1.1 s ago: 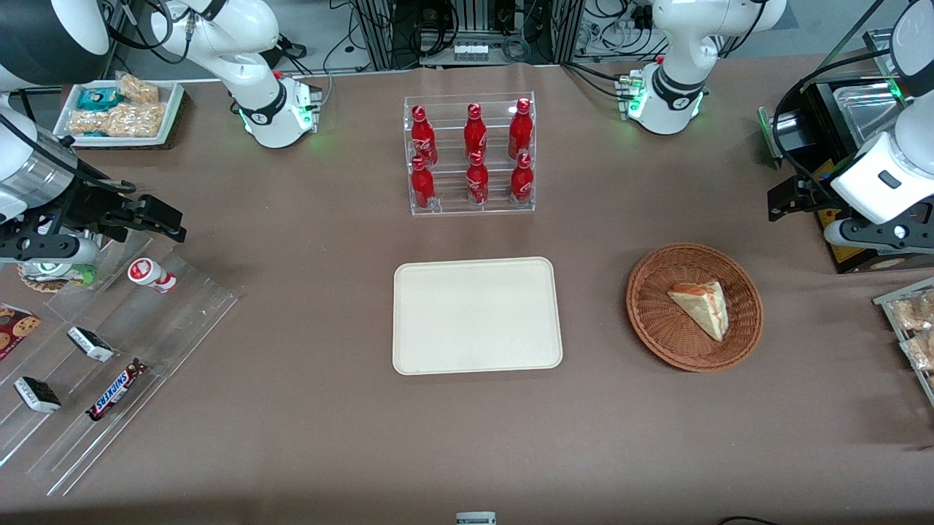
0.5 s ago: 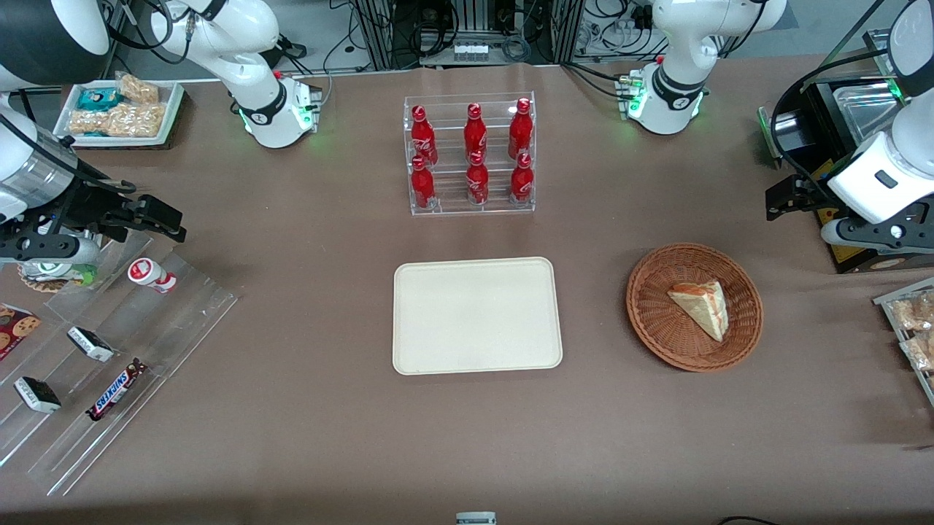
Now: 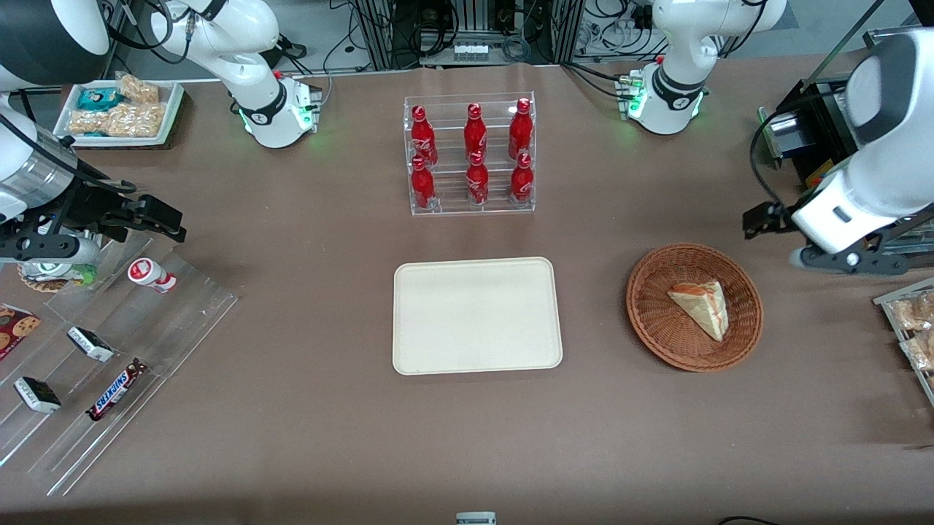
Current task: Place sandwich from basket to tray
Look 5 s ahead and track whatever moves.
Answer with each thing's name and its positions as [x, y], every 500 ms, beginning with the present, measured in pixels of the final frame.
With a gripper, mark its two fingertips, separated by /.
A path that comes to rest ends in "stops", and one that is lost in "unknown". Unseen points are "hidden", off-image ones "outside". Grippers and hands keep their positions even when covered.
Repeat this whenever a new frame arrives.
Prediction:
triangular sandwich: [702, 308] [702, 308] [702, 308] [702, 309] [702, 309] [621, 314] [523, 314] [472, 309] stops
gripper: [749, 234]/[805, 239] [709, 277]/[755, 281] [701, 299]/[735, 280] [693, 309]/[714, 286] [703, 302]/[709, 297] [624, 300]/[630, 297] [512, 296]/[519, 295] [468, 289]/[474, 289] [467, 296]/[482, 295] [469, 284]/[514, 277] [565, 276]/[614, 263]

